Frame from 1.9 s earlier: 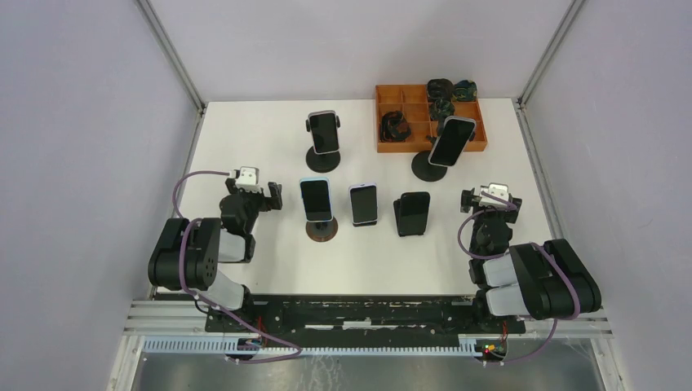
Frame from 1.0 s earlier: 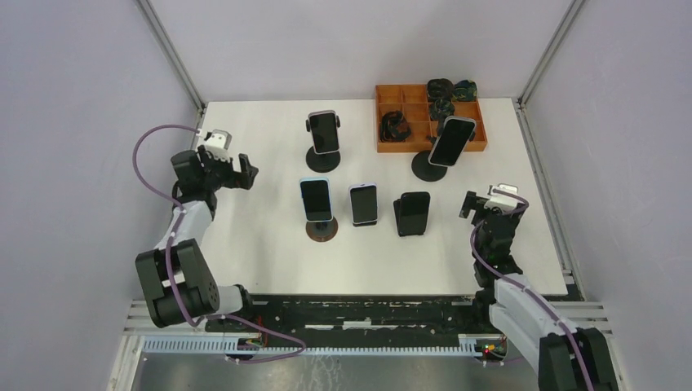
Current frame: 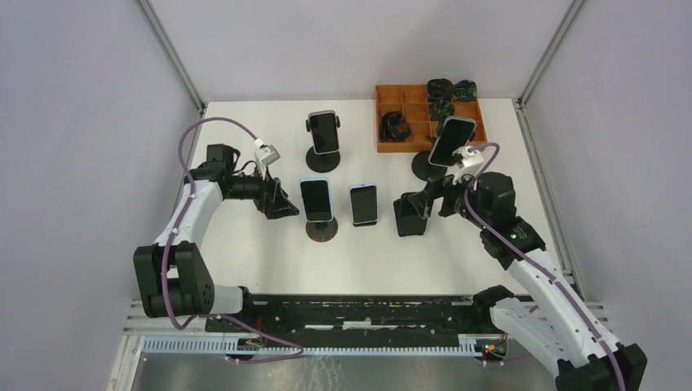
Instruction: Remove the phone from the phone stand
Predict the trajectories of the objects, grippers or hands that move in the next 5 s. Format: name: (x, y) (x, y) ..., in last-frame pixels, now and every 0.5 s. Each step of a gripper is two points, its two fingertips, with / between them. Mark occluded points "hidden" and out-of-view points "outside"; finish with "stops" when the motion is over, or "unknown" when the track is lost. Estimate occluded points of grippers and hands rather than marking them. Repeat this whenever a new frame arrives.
phone with light blue case: (316, 200) (316, 200) (315, 200) (312, 199) (309, 200) (304, 201) (296, 195) (293, 193) (293, 192) (298, 198) (295, 199)
phone stand with round wooden base: (319, 214) (319, 214) (318, 214) (315, 215) (313, 216) (306, 219) (289, 219) (283, 219) (282, 217) (288, 224) (293, 226)
robot's left gripper: (288, 196)/(298, 211) (269, 192)/(281, 201) (266, 197)/(279, 205) (265, 198)/(277, 209) (267, 203)/(277, 218) (268, 204)/(276, 224) (273, 208)/(280, 236) (279, 204)/(285, 232) (278, 204)/(284, 230) (277, 199)/(284, 230) (284, 200)/(288, 227)
robot's right gripper: (410, 196)/(436, 188) (331, 217)/(352, 196) (312, 212)/(333, 193) (312, 206)/(328, 193) (307, 201)/(310, 198) (305, 202)/(307, 199) (295, 197)/(295, 195) (290, 198)/(290, 196) (290, 196)/(289, 193) (296, 202)/(295, 199) (293, 203)/(292, 200)

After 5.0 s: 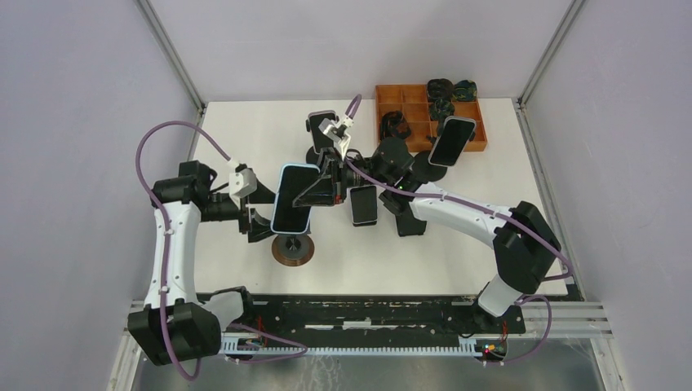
phone with light blue case: (295, 199) (289, 204) (292, 199) (297, 191) (297, 188) (297, 186) (297, 179) (301, 179) (305, 178) (308, 176) (308, 189)
phone stand with round wooden base: (293, 226) (289, 231) (292, 227) (295, 220) (295, 217) (293, 216) (292, 211) (291, 211) (289, 209) (284, 205) (273, 198)
robot's left gripper: (284, 201)/(288, 228) (290, 207)/(293, 234) (294, 210)/(295, 239) (289, 201)/(292, 232) (293, 206)/(295, 236) (296, 209)/(296, 228) (296, 218)/(296, 218) (295, 220)/(295, 220) (294, 218)/(294, 218) (287, 211)/(287, 211) (271, 202)/(271, 202)
robot's right gripper: (292, 202)/(291, 199) (286, 206)/(285, 203) (288, 208)/(287, 206) (296, 193)/(295, 190) (295, 189)/(294, 186) (294, 189)/(293, 186) (295, 181)/(295, 179) (300, 182)/(300, 180) (305, 178)/(305, 174) (315, 171)/(316, 169) (322, 176)/(323, 175)

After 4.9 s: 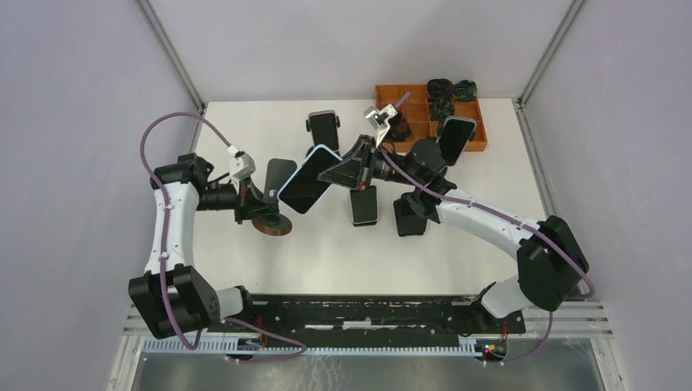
phone with light blue case: (310, 179) (297, 230) (288, 250) (292, 248) stops
phone stand with round wooden base: (276, 200) (260, 188) (254, 185) (256, 187) (260, 191) (277, 206) (288, 214) (306, 219) (306, 224) (302, 225) (294, 223)
robot's left gripper: (279, 208)/(279, 208) (256, 191)/(256, 191) (256, 192)/(256, 192) (259, 196)/(259, 196) (261, 196)/(261, 196) (285, 213)/(285, 213) (289, 210)/(290, 220) (286, 204)/(290, 235) (288, 192)/(291, 220) (291, 200)/(292, 213) (288, 209)/(288, 209)
robot's right gripper: (319, 174)/(319, 172) (301, 233)/(302, 232) (289, 241)/(291, 239) (293, 232)/(306, 219) (297, 207)/(313, 190) (297, 189)/(302, 170) (300, 187)/(300, 186) (308, 190)/(308, 190) (306, 198)/(306, 198) (292, 200)/(292, 200) (292, 201)/(294, 193)

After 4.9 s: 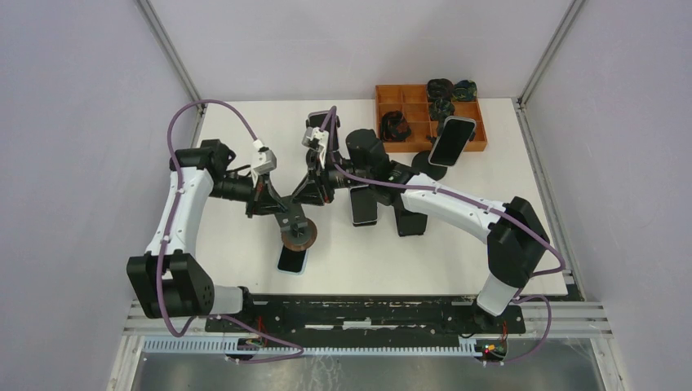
phone stand with round wooden base: (295, 225) (288, 209) (282, 194) stops
robot's left gripper: (290, 210)/(290, 210) (283, 187)/(283, 187) (282, 180)/(282, 180) (277, 166)/(280, 190) (273, 153)/(279, 179) (275, 173)/(282, 196) (306, 200)/(318, 215) (338, 205)/(350, 218) (353, 206)/(362, 215) (362, 201)/(363, 202) (351, 209)/(352, 211)
robot's right gripper: (291, 201)/(293, 196) (323, 193)/(333, 173) (350, 202)/(367, 180) (356, 200)/(374, 179) (361, 197)/(379, 177) (359, 200)/(378, 182) (362, 181)/(384, 163) (367, 182)/(389, 165) (368, 185)/(390, 169) (372, 189)/(388, 177) (370, 195)/(381, 185)

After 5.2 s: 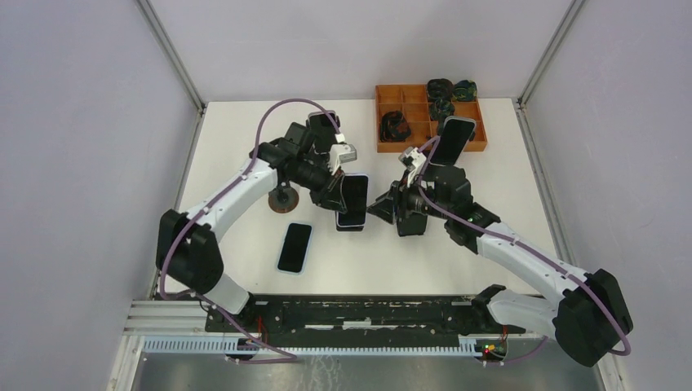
phone with lavender case: (351, 200) (347, 203) (344, 205) (352, 202) (336, 219) (327, 210) (321, 214) (317, 204) stops
black folding phone stand: (350, 211) (347, 215) (344, 218) (351, 217) (336, 234) (326, 226) (320, 230) (315, 223) (314, 224) (308, 220) (303, 221)
robot's left gripper: (346, 209)/(347, 211) (342, 214)/(343, 216) (338, 212)/(340, 220) (322, 185)/(327, 213) (320, 194)/(322, 220) (318, 205)/(316, 234) (318, 207)/(317, 227) (318, 212)/(317, 219) (318, 206)/(317, 225) (316, 213)/(316, 216) (312, 212)/(312, 214)
robot's right gripper: (367, 209)/(375, 200) (349, 219)/(351, 213) (344, 219)/(345, 216) (353, 216)/(353, 214) (339, 232)/(337, 229) (330, 224)/(328, 222) (324, 228)/(322, 226) (318, 219)/(316, 218) (317, 220)/(315, 219) (314, 217)/(311, 216) (324, 215)/(318, 209)

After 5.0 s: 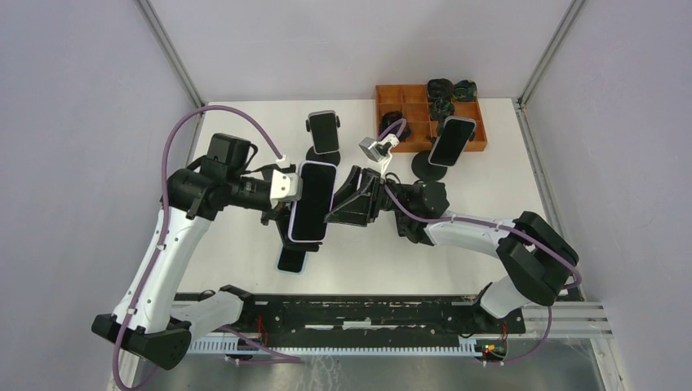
phone with lavender case: (313, 202) (317, 210) (324, 214) (344, 204) (340, 226) (337, 248) (331, 256) (327, 251) stops
black folding phone stand: (303, 221) (299, 227) (296, 229) (299, 221) (296, 221) (294, 222) (293, 225) (292, 230) (291, 233) (293, 235) (301, 236)
robot's left gripper: (312, 212)/(312, 214) (307, 221)/(306, 223) (307, 219)/(307, 222) (304, 208)/(304, 210) (296, 201)/(296, 204) (297, 204)/(297, 207) (298, 211)/(298, 213) (298, 215)/(298, 218) (298, 217)/(298, 220) (302, 218)/(301, 221) (303, 215)/(302, 224)
robot's right gripper: (324, 216)/(317, 209) (315, 193)/(309, 182) (320, 181)/(320, 179) (351, 160)/(351, 160) (335, 213)/(335, 212) (325, 240)/(326, 240) (316, 234)/(317, 234) (315, 223)/(333, 217) (318, 198)/(335, 184) (321, 237)/(319, 220) (300, 233)/(300, 232)

